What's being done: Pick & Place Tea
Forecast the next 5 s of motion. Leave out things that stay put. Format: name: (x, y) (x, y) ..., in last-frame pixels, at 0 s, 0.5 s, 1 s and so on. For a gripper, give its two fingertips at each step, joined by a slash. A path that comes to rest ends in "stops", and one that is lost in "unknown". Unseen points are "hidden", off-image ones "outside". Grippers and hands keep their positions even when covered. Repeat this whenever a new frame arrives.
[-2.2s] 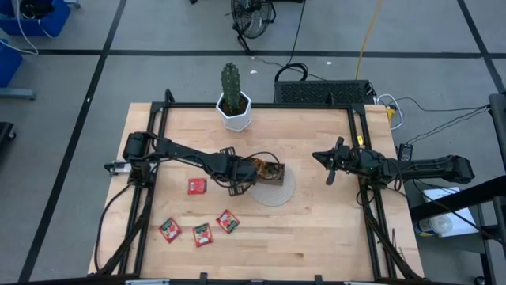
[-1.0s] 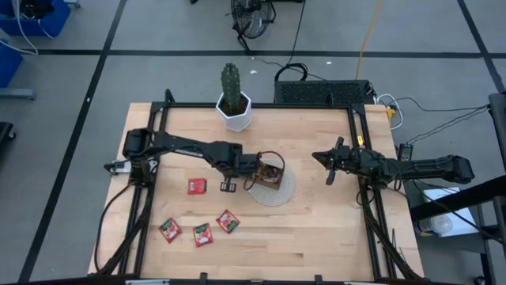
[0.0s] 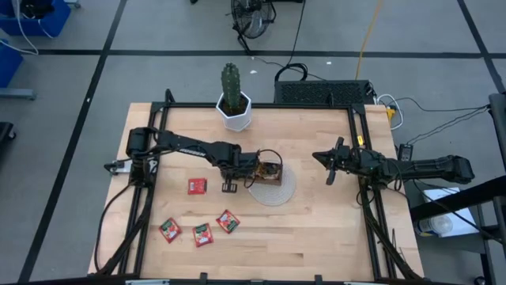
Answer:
robot's left gripper: (235, 174)/(235, 174) (235, 167)/(235, 167) (235, 166)/(235, 166) (239, 170)/(239, 171) (233, 168)/(233, 169) (212, 166)/(213, 168) (191, 207)/(198, 215) (168, 232)/(181, 231) (169, 231)/(182, 230) (172, 233)/(184, 232) (165, 237)/(178, 235)

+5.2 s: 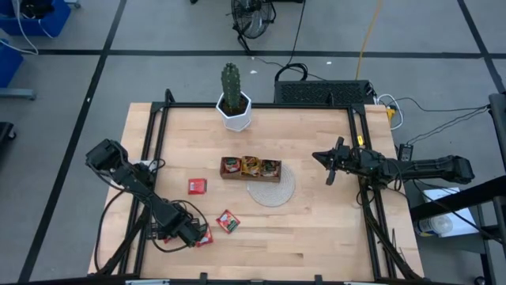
red and green tea packet: (168, 231) (166, 228) hidden hidden (237, 154) (235, 154) (233, 155) (232, 157) (231, 160) (231, 162) hidden
robot's left gripper: (166, 236)/(178, 235) (172, 232)/(172, 232) (180, 220)/(180, 220) (207, 173)/(207, 173) (239, 163)/(239, 163) (239, 166)/(239, 166) (233, 165)/(234, 165) (233, 165)/(234, 166) (232, 166)/(235, 168) (229, 164)/(237, 170) (225, 162)/(228, 169)

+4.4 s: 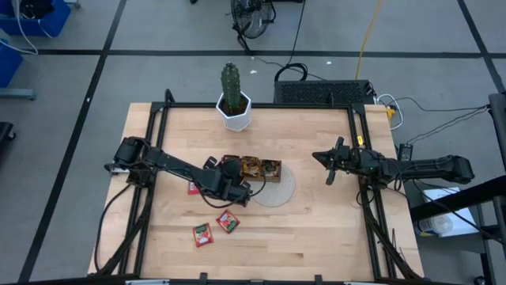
robot's left gripper: (229, 164)/(237, 170) (226, 158)/(231, 166) (225, 166)/(225, 166) (230, 171)/(230, 171) (230, 174)/(230, 174) (236, 172)/(236, 172) (235, 168)/(235, 168) (234, 170)/(234, 171) (233, 170)/(234, 175) stops

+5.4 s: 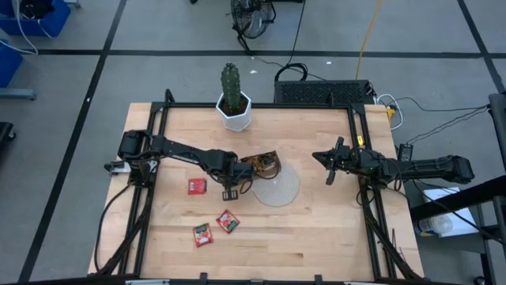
red tea packet: (197, 186) (197, 186) (197, 186) hidden hidden hidden hidden (223, 179) (228, 175) (233, 171) (235, 170)
robot's left gripper: (233, 179)/(233, 179) (235, 173)/(235, 173) (218, 175)/(218, 176) (189, 180)/(194, 188) (196, 177)/(197, 188) (199, 187)/(201, 195) (204, 192)/(204, 192) (227, 182)/(227, 182) (228, 173)/(228, 173) (234, 174)/(234, 174) (235, 174)/(235, 174)

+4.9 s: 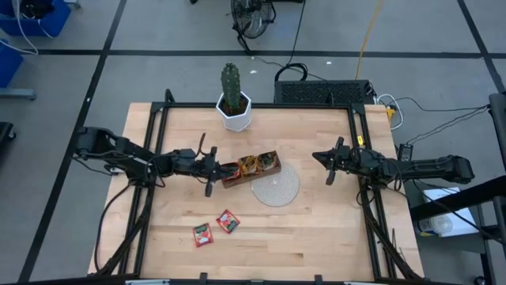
robot's left gripper: (235, 175)/(235, 175) (234, 163)/(234, 165) (233, 161)/(234, 167) (240, 154)/(243, 162) (239, 173)/(239, 174) (238, 172)/(238, 173) (229, 171)/(230, 178) (226, 167)/(228, 175) (227, 165)/(229, 173) (227, 169)/(229, 177) (227, 170)/(228, 178)

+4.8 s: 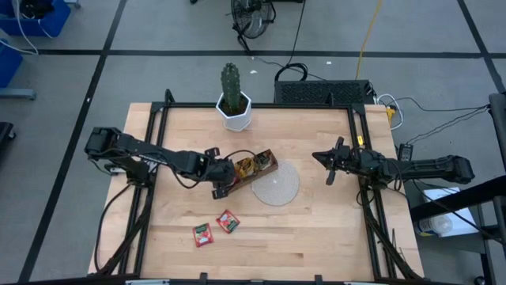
robot's left gripper: (227, 169)/(228, 177) (227, 171)/(228, 178) (228, 173)/(228, 174) (230, 172)/(230, 173) (231, 175)/(231, 175) (227, 181)/(227, 181) (225, 177)/(225, 177) (224, 178)/(225, 180) (220, 168)/(225, 175) (223, 142)/(228, 148) (242, 145)/(242, 145)

